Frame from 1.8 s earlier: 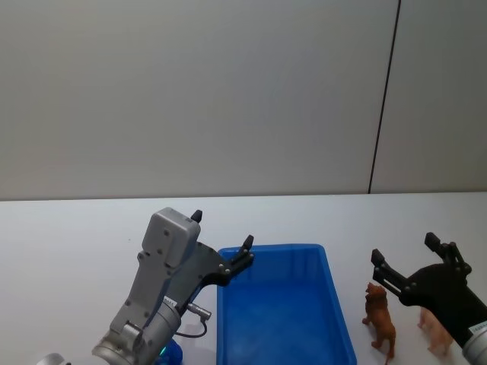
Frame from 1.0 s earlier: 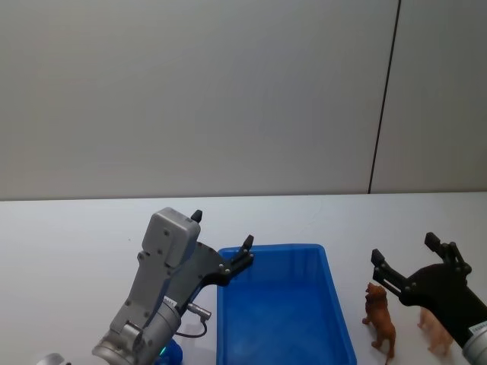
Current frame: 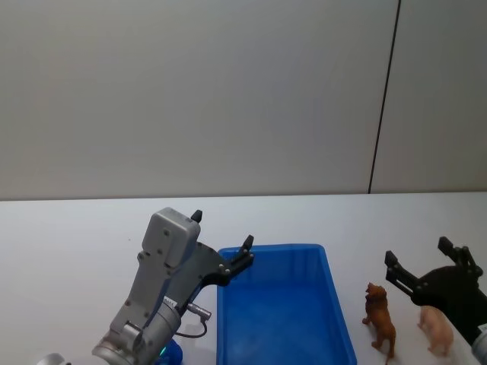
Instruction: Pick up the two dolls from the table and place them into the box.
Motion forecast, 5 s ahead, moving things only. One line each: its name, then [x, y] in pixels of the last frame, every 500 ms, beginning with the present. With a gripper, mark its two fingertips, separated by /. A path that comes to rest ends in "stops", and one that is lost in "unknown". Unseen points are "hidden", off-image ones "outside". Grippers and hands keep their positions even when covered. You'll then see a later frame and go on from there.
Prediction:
pink toy pig: [435, 325] [435, 325] [435, 325] [435, 325] [433, 323] [429, 312] [415, 283] [374, 269] [320, 293] [279, 326] [251, 347]
robot's right gripper: [389, 256]/[439, 242] [403, 271]/[453, 261] [416, 292]/[466, 285] [411, 310]/[461, 302] [408, 325]/[443, 319] [417, 320]/[435, 316] [403, 288]/[421, 284] [362, 271]/[379, 264] [314, 276]/[330, 266] [268, 292]/[299, 267] [278, 284]/[316, 259]

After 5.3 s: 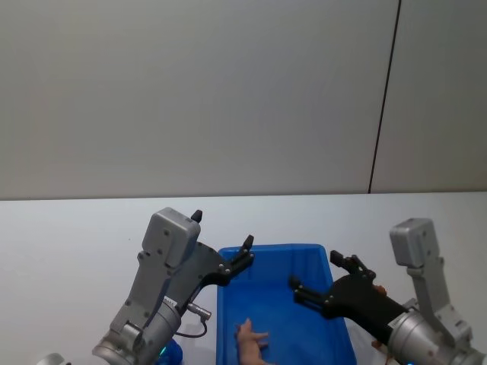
brown toy lion: [380, 319] [380, 319] [380, 319] [380, 319] [380, 319] [379, 310] [375, 293] [356, 269] [316, 278] [284, 320] [278, 340]
robot's right gripper: [291, 280]/[331, 256] [325, 276]/[369, 256] [352, 286]/[398, 270] [362, 307]/[408, 293] [365, 326]/[403, 315] [372, 332]/[390, 326] [375, 309]/[388, 305] [353, 284]/[367, 278] [315, 292]/[330, 283] [300, 297]/[334, 277] [328, 284]/[373, 265]

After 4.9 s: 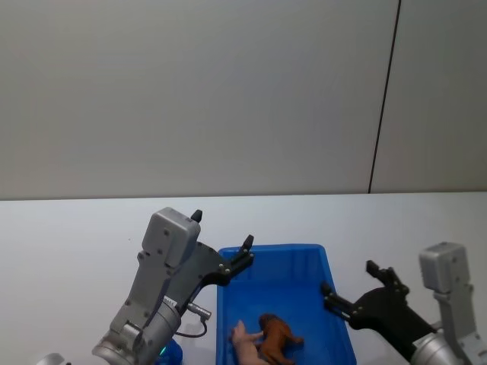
round blue toy: [166, 354] [166, 354] [166, 354] [166, 354] [166, 354] [166, 354] [166, 354] [166, 354] [166, 354] [167, 354] [165, 330]
robot's left gripper: [198, 214]/[246, 238] [198, 214]/[246, 238] [196, 215]/[245, 240] [177, 230]/[226, 253] [155, 253]/[204, 274] [146, 276]/[195, 293] [143, 300]/[190, 316] [140, 319]/[187, 335] [151, 336]/[180, 347] [159, 346]/[171, 351] [159, 321]/[167, 325]
robot's right gripper: [324, 285]/[368, 266] [351, 277]/[398, 262] [360, 275]/[408, 261] [363, 274]/[411, 260] stops

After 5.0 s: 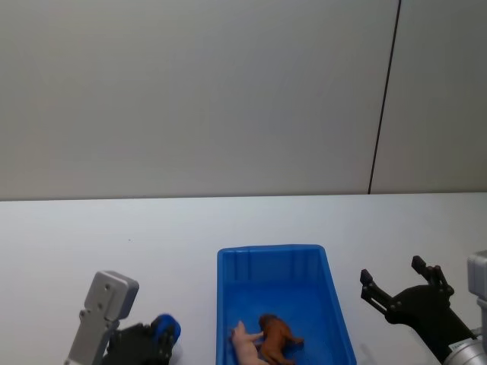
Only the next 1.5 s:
round blue toy: [165, 330] [194, 311] [224, 292] [241, 281]
robot's left gripper: [159, 321]/[167, 325] [177, 279]/[182, 282] [214, 257]/[220, 261] [251, 242]/[274, 262]

